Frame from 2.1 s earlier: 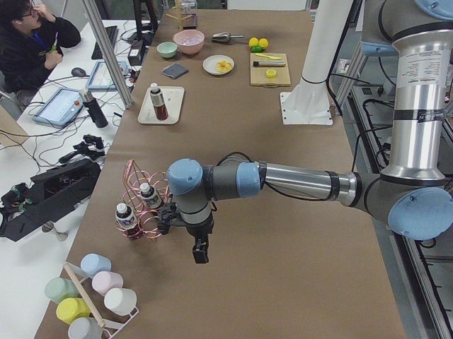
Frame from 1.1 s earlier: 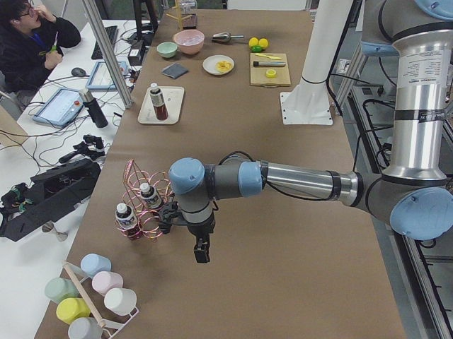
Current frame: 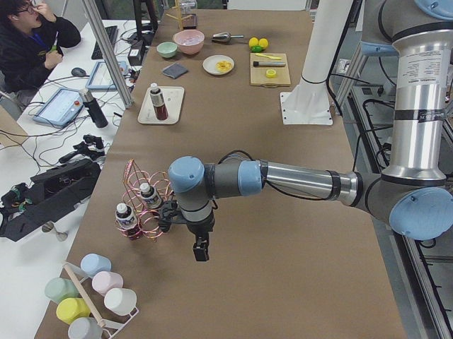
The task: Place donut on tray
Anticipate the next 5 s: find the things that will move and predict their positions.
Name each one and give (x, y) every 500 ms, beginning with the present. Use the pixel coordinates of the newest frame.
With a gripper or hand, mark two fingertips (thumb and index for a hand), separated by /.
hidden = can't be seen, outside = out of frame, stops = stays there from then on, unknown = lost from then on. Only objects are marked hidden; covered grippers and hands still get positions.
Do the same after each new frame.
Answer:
left gripper: (202, 261)/(200, 256) (203, 264)/(202, 259) (205, 270)/(204, 265) (207, 275)/(205, 270) (207, 275)/(205, 269) (207, 275)/(205, 269) (208, 276)/(207, 271) (208, 276)/(207, 270) (207, 275)/(206, 269) stops
right gripper: outside outside outside (221, 13)/(221, 11) (217, 23)/(217, 20) (213, 32)/(213, 29) (212, 45)/(213, 42) (214, 54)/(214, 51) (216, 57)/(216, 54) stops

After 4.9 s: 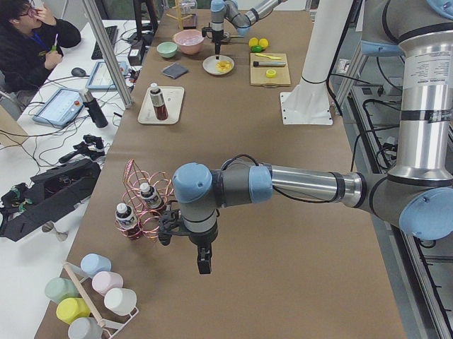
white round plate: (218, 65) (218, 66) (218, 66) (214, 67) (209, 68) (200, 72) (186, 80) (171, 88) (167, 91) (165, 92) (163, 93)
yellow donut: (224, 66) (224, 67) (223, 68) (219, 68) (215, 69) (206, 73) (191, 82) (176, 91) (172, 93) (170, 94) (168, 95)
right gripper: (217, 59)/(217, 57) (218, 59)/(218, 57) (218, 59)/(218, 57) (214, 60)/(214, 58) (210, 60)/(210, 58) (201, 63)/(201, 61) (188, 70)/(188, 68) (175, 77)/(175, 75) (171, 79)/(171, 77) stops

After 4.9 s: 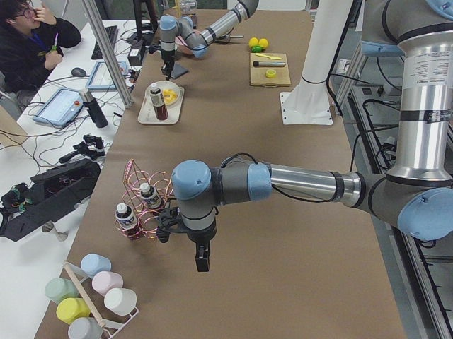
right gripper: (167, 80)/(168, 78) (169, 76)/(170, 73) (170, 72)/(172, 69) (177, 65)/(179, 63) (194, 54)/(195, 51) (210, 43)/(211, 40) (219, 34)/(220, 31) (223, 21)/(223, 18) (225, 9)/(225, 6) (229, 6)/(229, 3) outside
hand on the left: (36, 16)/(32, 9) (36, 16)/(32, 9) (36, 16)/(31, 9) (35, 16)/(31, 9) (35, 16)/(31, 9) (35, 16)/(31, 9) (35, 16)/(31, 9) (35, 16)/(31, 9) (35, 15)/(30, 9) (37, 15)/(33, 10) (45, 25)/(42, 22)

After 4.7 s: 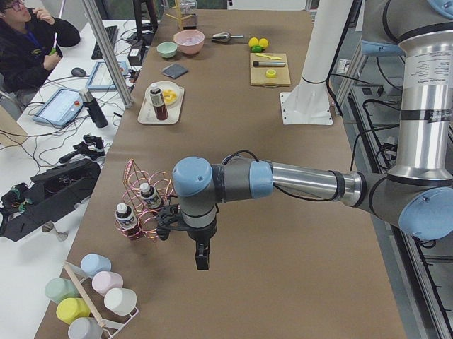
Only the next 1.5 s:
hand on the left: (38, 16)/(34, 11) (48, 30)/(46, 28) (58, 45)/(58, 46) (67, 59)/(69, 63)

